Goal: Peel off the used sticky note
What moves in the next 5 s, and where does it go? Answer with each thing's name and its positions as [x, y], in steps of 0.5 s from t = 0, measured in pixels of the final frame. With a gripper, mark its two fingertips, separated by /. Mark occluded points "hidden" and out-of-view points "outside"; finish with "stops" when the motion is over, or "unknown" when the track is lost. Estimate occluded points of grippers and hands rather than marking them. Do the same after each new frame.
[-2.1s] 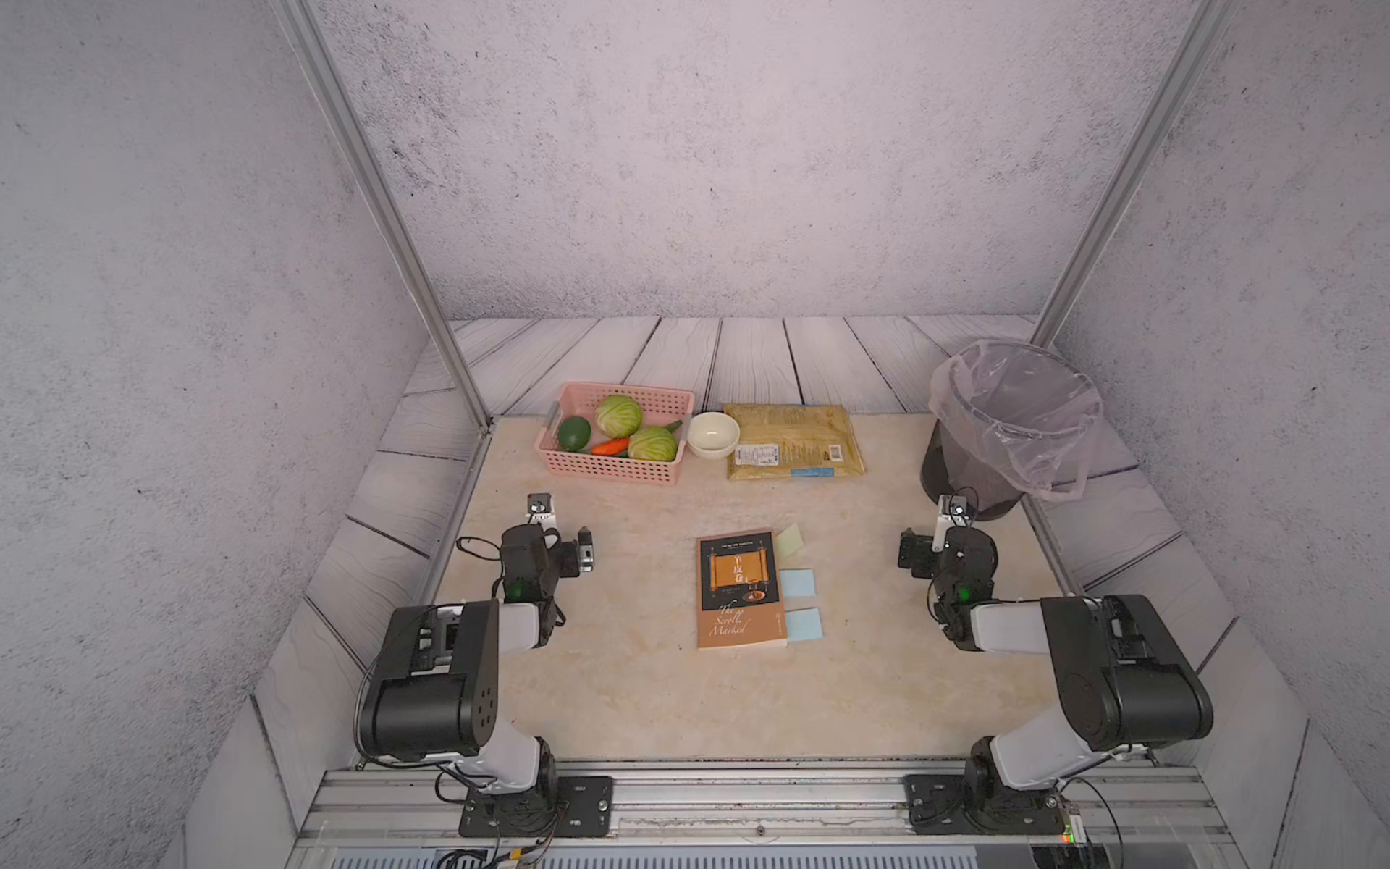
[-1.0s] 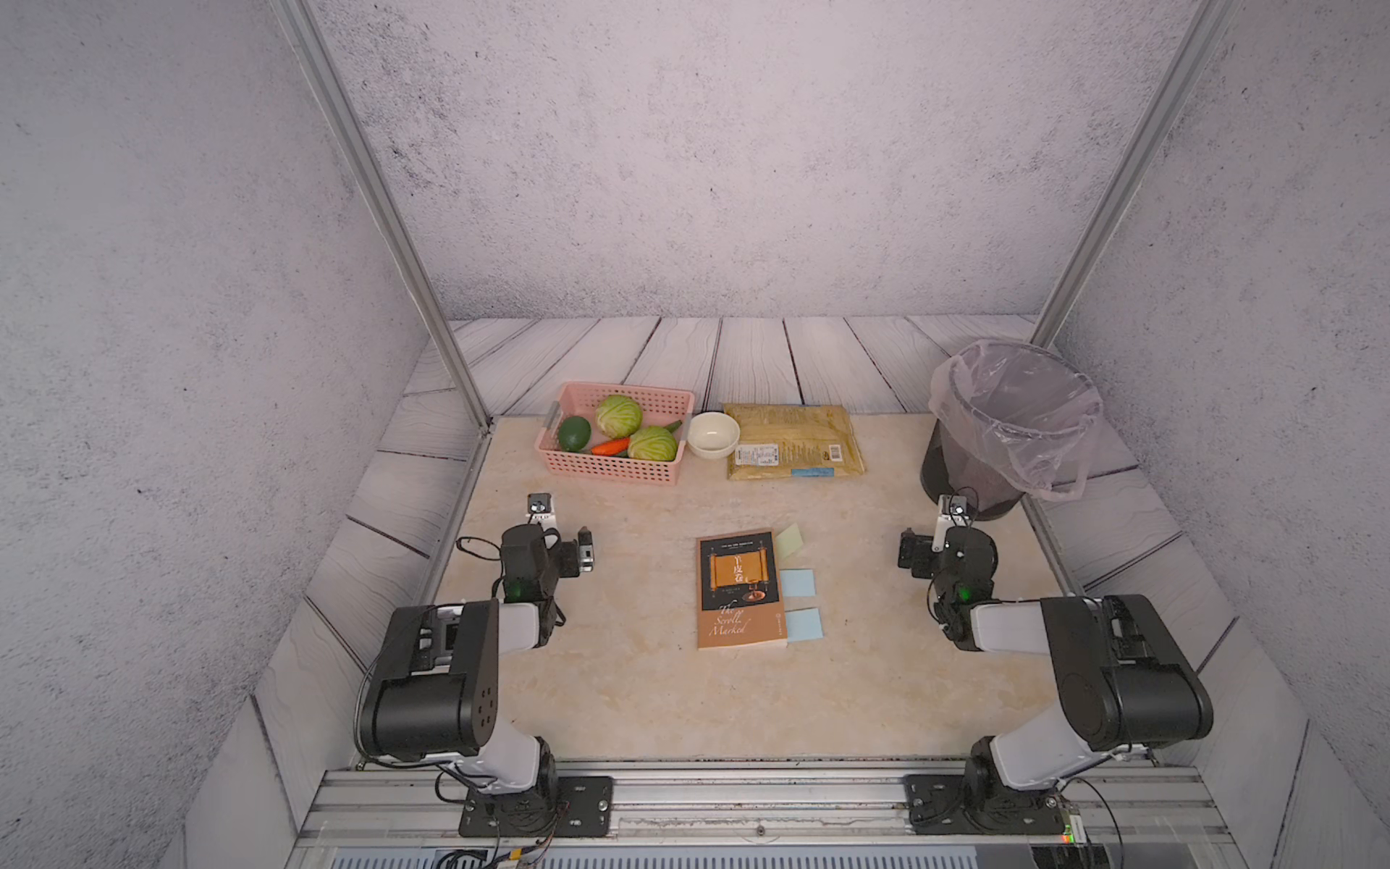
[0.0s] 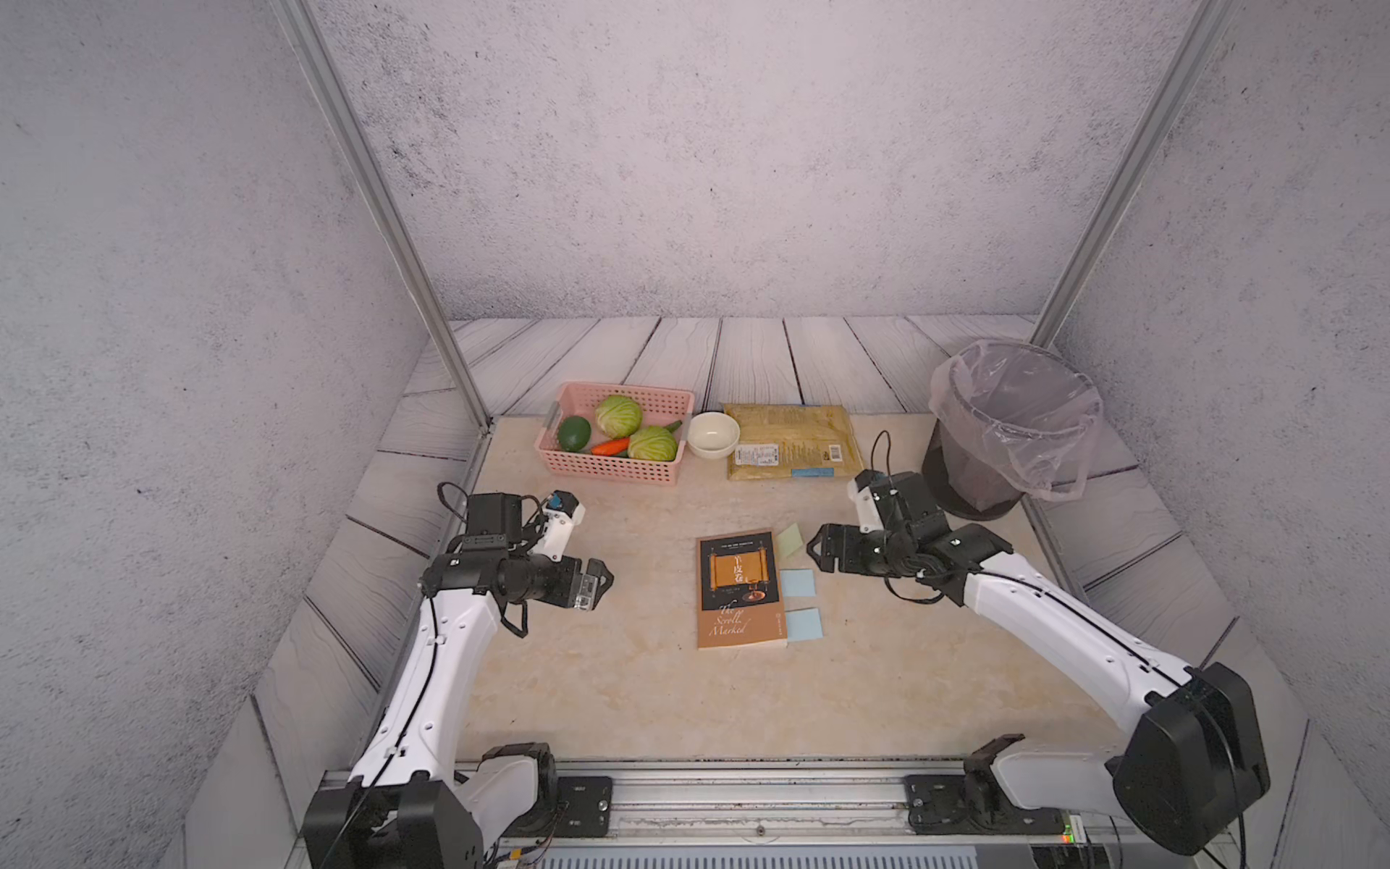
robot's right gripper: [812, 546]/[857, 552] [757, 545]/[788, 548] [745, 551]/[773, 555] [749, 555]/[775, 557] [751, 547]/[777, 549] [751, 549]/[777, 551] [749, 551]/[775, 553] [745, 552]/[767, 555] [743, 546]/[762, 549] [742, 547]/[761, 551] [747, 565]/[767, 568]

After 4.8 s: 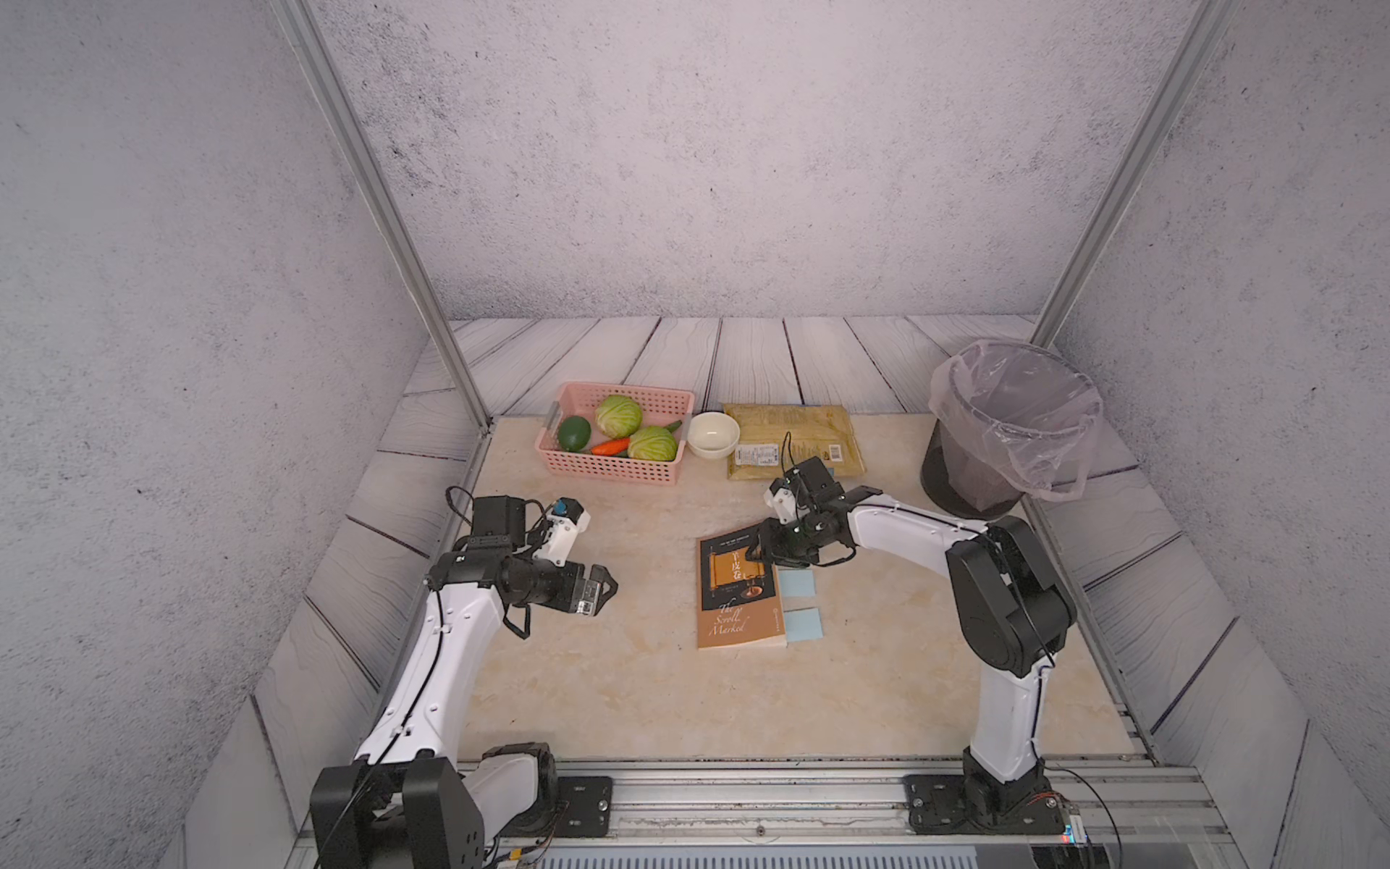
robot's left gripper: [565, 577]/[614, 588] [566, 577]/[615, 589] [566, 575]/[614, 588] [565, 575]/[614, 588] [565, 575]/[614, 587] [562, 572]/[612, 585] [586, 546]/[625, 555] [647, 506]/[691, 511] [690, 484]/[737, 484] [714, 501]/[761, 500] [725, 516]/[754, 517]
robot's right gripper: [746, 557]/[766, 561] [747, 576]/[763, 580] [739, 564]/[754, 569] [740, 586]/[757, 592] [745, 607]/[763, 614] [744, 618]/[752, 620] [740, 615]/[741, 615] stops

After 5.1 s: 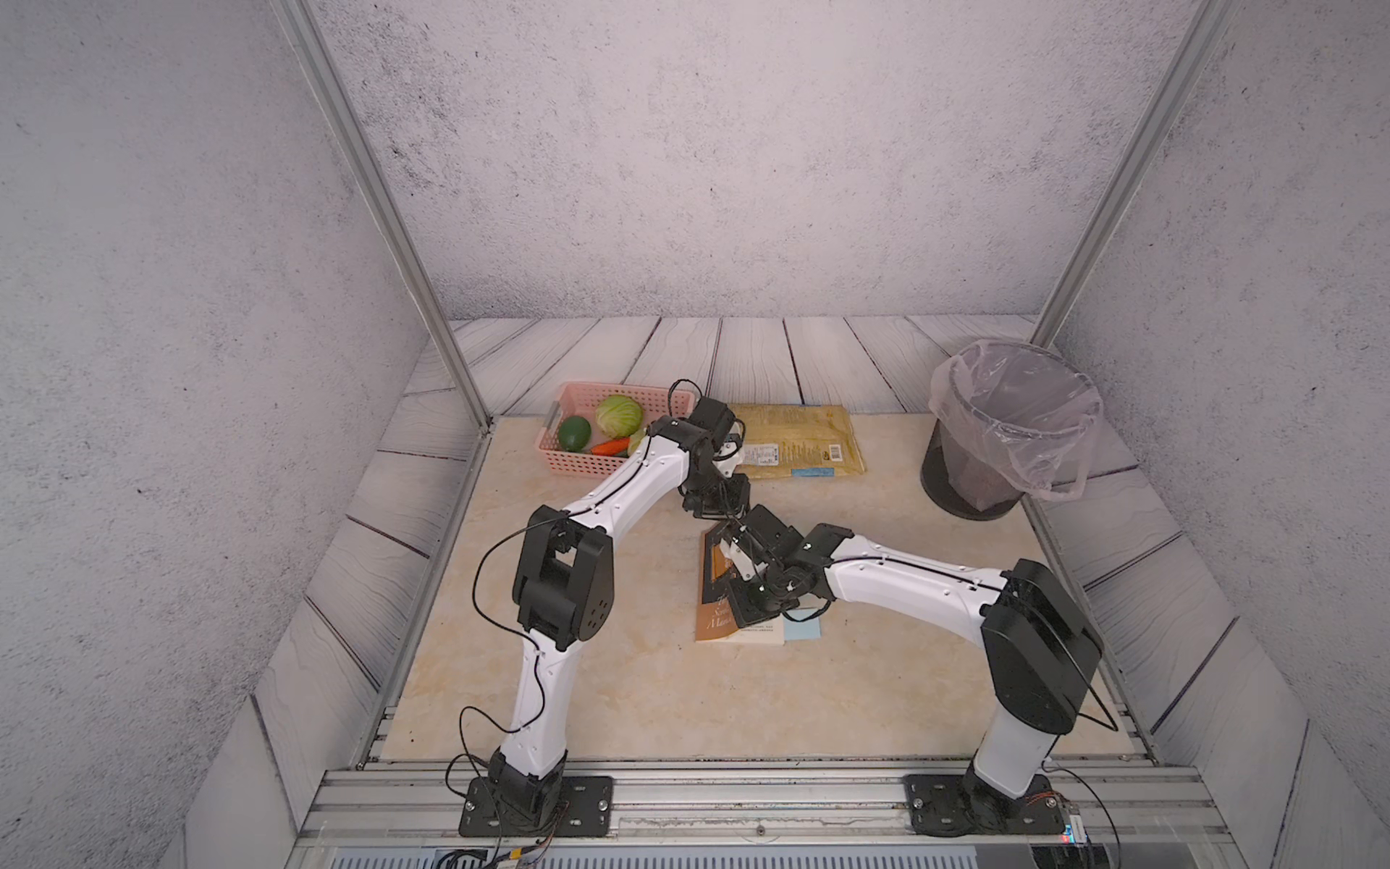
orange paperback book: [738, 584] [739, 591] [740, 598] [723, 598] [698, 608] [681, 603] stops
blue sticky note: hidden hidden [808, 606] hidden hidden hidden [767, 597] stops
blue sticky note: [804, 626] [802, 638] [800, 649] [794, 643] [787, 647] [770, 644] stops
robot's left gripper: [728, 518]/[750, 518] [737, 517]/[739, 517] [727, 526]/[729, 527] [683, 529]/[685, 530] [638, 559]/[639, 559] [621, 555]/[623, 556] stops
robot's right gripper: [735, 613]/[736, 613] [736, 612]/[737, 611] [724, 604]/[758, 595] [753, 612]/[780, 609] [739, 610]/[757, 609] [731, 610]/[748, 609] [755, 579]/[774, 582] [769, 561]/[788, 565] [765, 558]/[784, 562] [760, 555]/[778, 558] [766, 556]/[771, 557]

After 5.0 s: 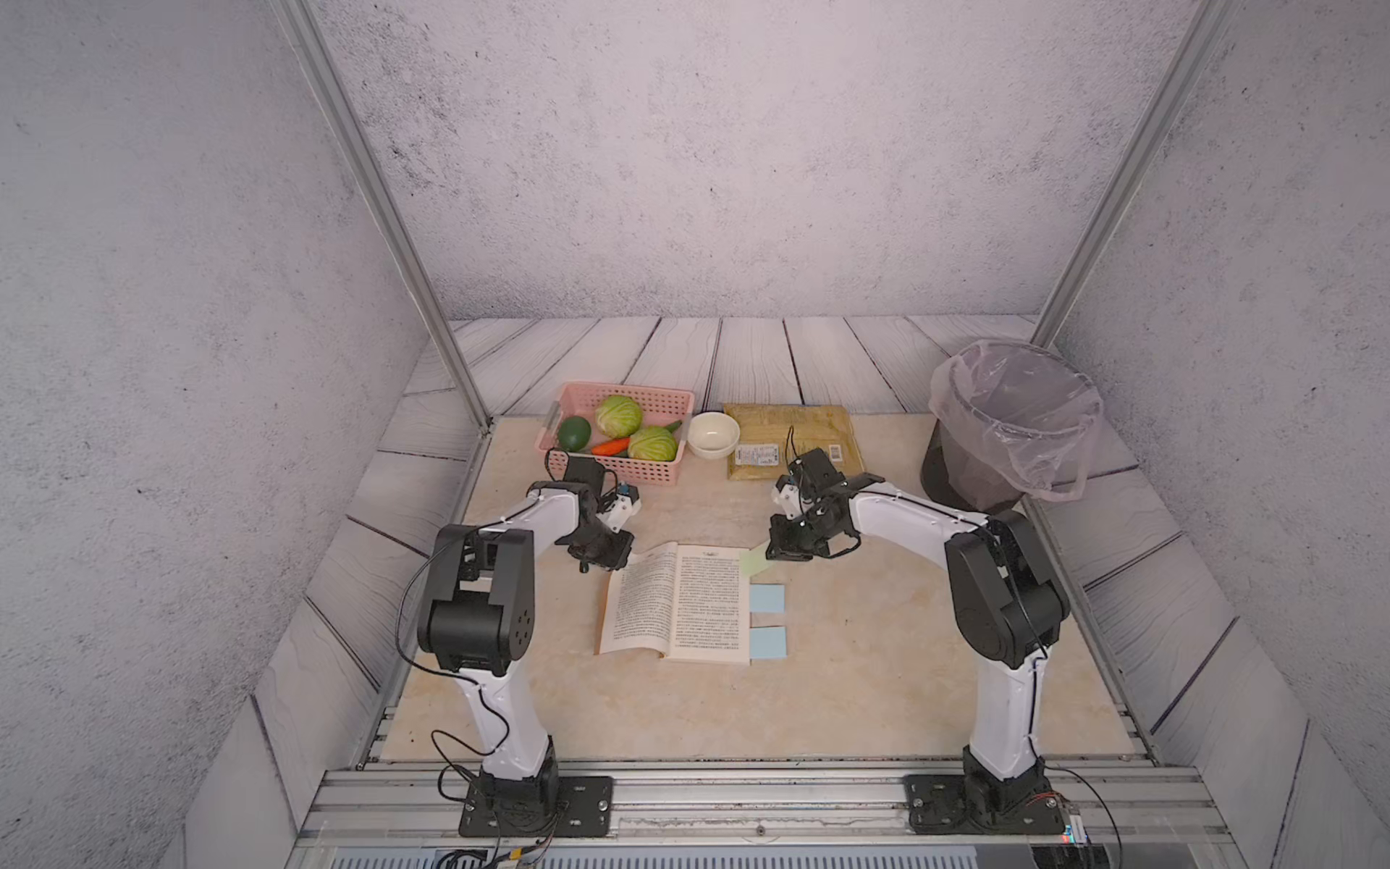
green sticky note: [756, 561] [751, 565] [751, 563] [769, 554] [797, 538] [853, 486] [954, 408] [1021, 376] hidden hidden hidden
robot's right gripper: [766, 556]/[771, 557] [766, 569]/[767, 569] [774, 562]/[775, 562] [781, 548]/[782, 548] [803, 550]/[803, 550] [868, 477]/[869, 477] [996, 370]/[997, 370] [1038, 372]/[1042, 376] [1018, 362]/[1049, 393] [895, 401]/[929, 420] [794, 599]/[814, 605]

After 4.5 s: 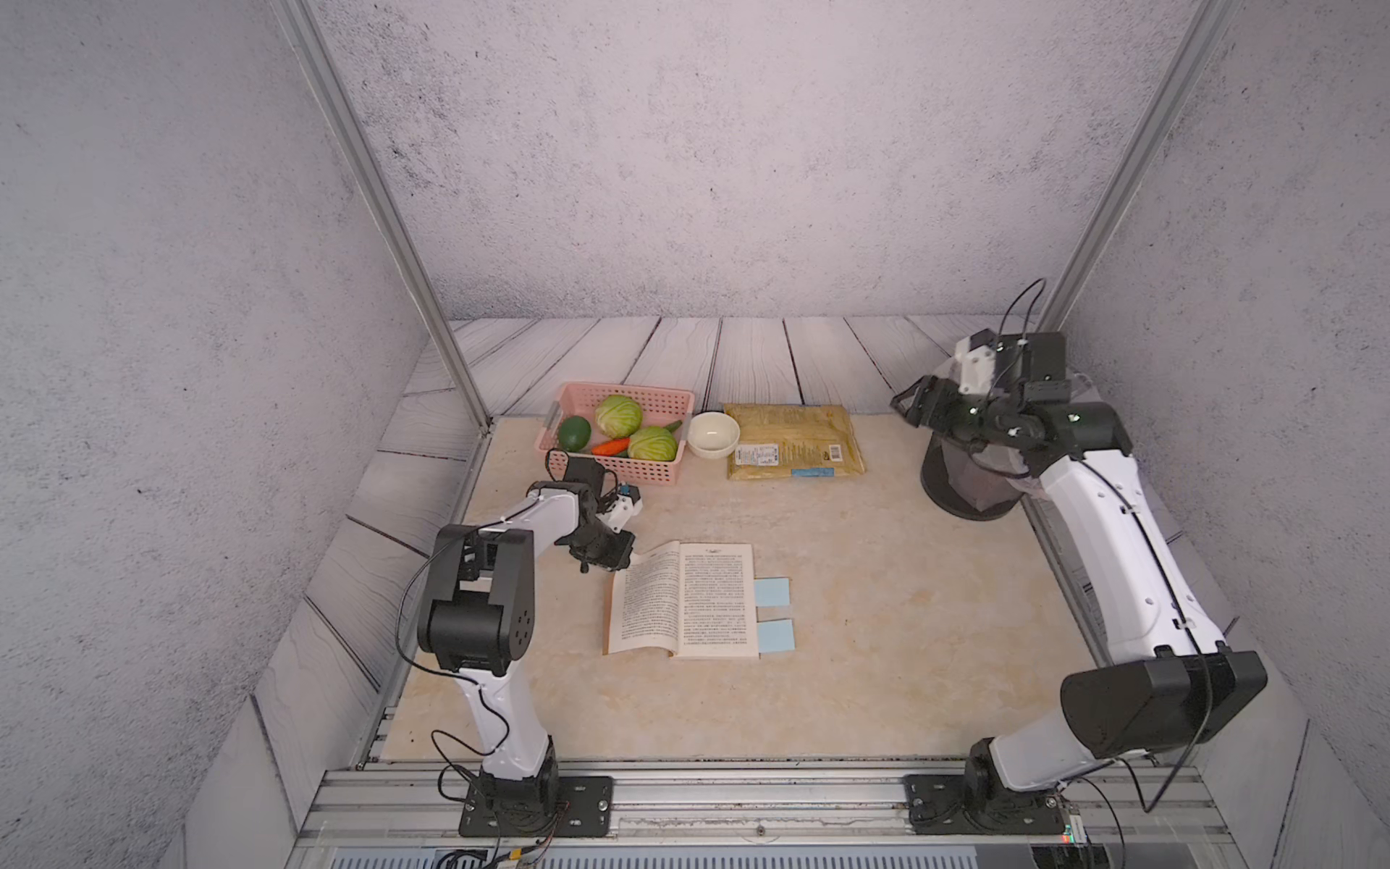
robot's right gripper: [895, 401]/[929, 419] [794, 599]/[814, 605] [781, 591]/[799, 598] [744, 577]/[765, 583] [739, 583]/[761, 589] [731, 590]/[754, 594] [730, 589]/[753, 594] [723, 586]/[744, 593] [715, 581]/[735, 588] [698, 597]/[720, 604] [668, 590]/[691, 596]

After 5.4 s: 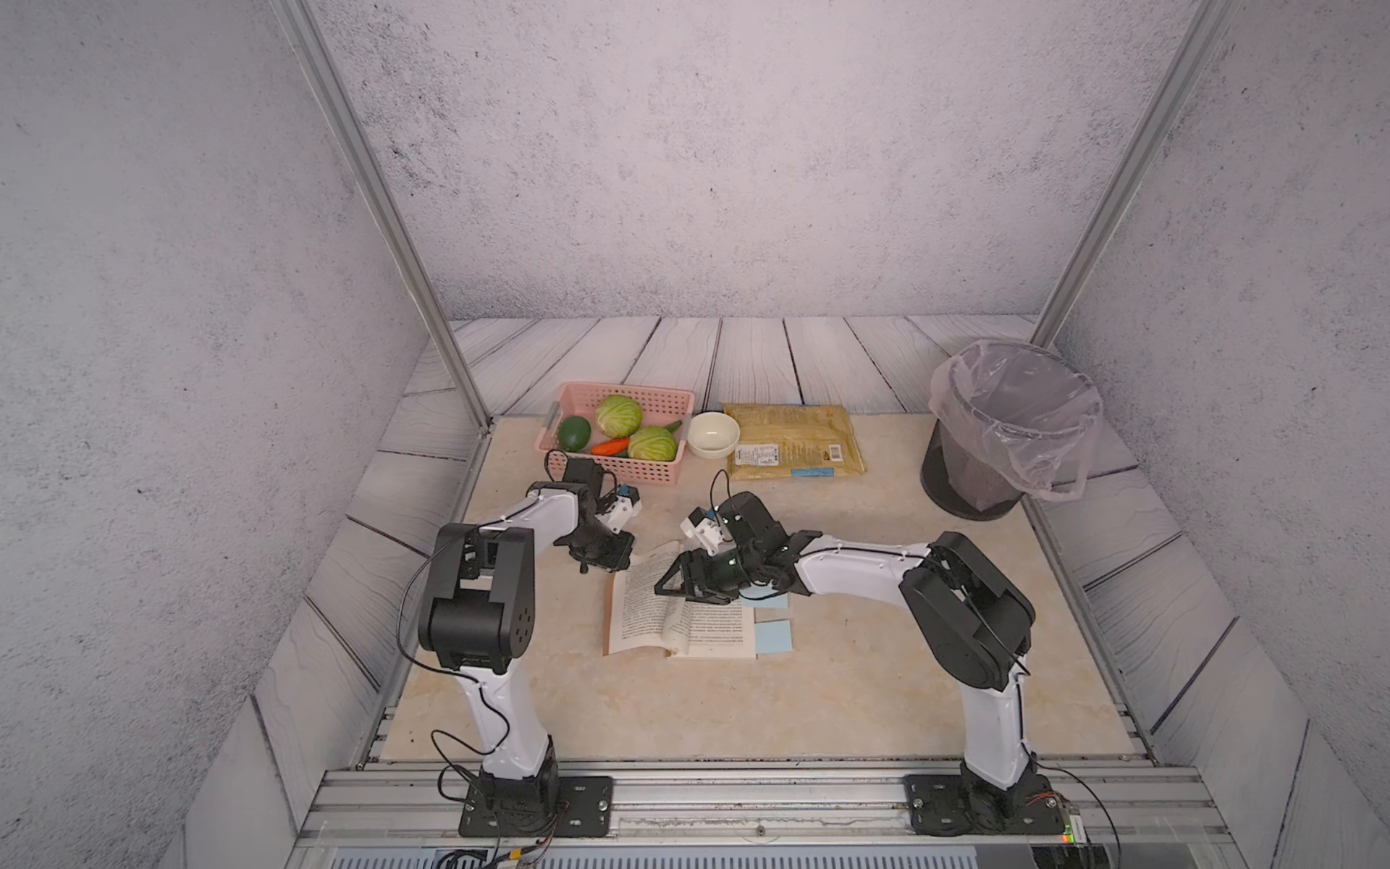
robot's left gripper: [625, 565]/[627, 566] [625, 565]/[627, 565] [624, 565]/[626, 565] [587, 560]/[613, 564] [577, 537]/[602, 542] [621, 560]/[630, 562] [627, 571]/[632, 572] stops
robot's right gripper: [655, 592]/[677, 598] [638, 591]/[660, 600] [631, 591]/[651, 601] [630, 592]/[649, 602] [630, 591]/[649, 601] [630, 591]/[649, 601] [634, 590]/[656, 599] [733, 566]/[760, 574] [771, 609]/[796, 618] [766, 604]/[785, 611] [778, 603]/[778, 603]

